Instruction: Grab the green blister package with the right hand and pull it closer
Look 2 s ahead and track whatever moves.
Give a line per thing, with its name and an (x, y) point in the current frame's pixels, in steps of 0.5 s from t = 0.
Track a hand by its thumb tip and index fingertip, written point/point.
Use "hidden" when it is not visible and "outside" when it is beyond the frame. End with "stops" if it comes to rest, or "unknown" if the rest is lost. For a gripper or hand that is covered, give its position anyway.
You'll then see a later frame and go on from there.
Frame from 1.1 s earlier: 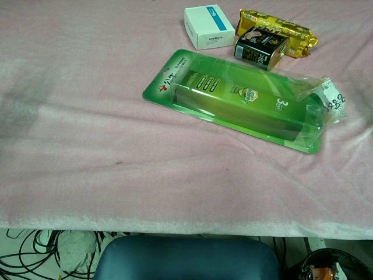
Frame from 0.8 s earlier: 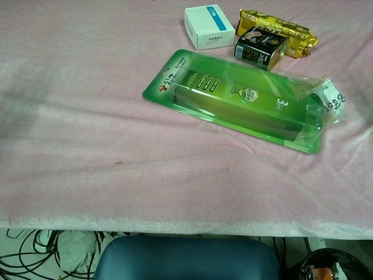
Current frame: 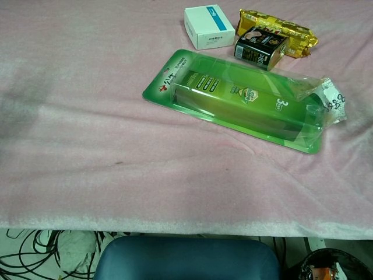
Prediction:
green blister package: (239, 100) (239, 100) (239, 100) (242, 105) (248, 67)
robot hand: outside (308, 111)/(292, 15) (256, 131)/(240, 57) (257, 130)/(243, 78) (269, 96)/(257, 48)

